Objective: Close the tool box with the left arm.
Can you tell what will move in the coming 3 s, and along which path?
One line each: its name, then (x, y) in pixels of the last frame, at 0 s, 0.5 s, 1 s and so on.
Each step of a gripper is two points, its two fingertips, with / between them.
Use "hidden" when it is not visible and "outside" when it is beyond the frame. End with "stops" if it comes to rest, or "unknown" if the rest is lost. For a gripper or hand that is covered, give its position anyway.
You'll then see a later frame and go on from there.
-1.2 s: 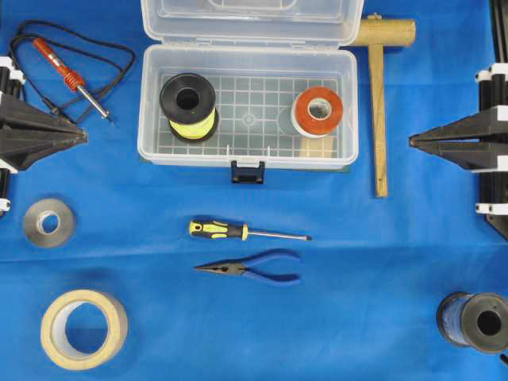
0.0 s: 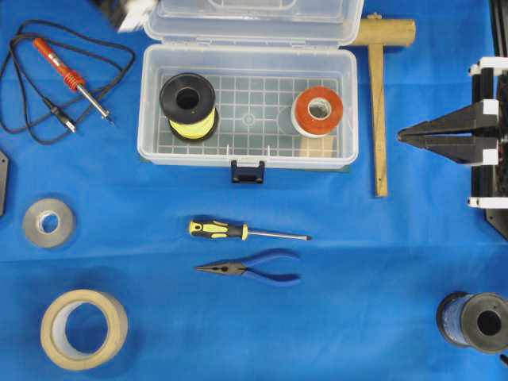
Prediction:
clear plastic tool box lid: (252, 14) (252, 14) (252, 14) (253, 13) (253, 41) (251, 70) (250, 85)
robot's left gripper: outside outside outside outside (226, 36)/(227, 102) (199, 141)/(182, 205) (151, 128)/(135, 200)
robot's right gripper: (431, 119)/(430, 108) (421, 124)/(421, 113) (420, 116)/(420, 105) (419, 111)/(419, 100) stops

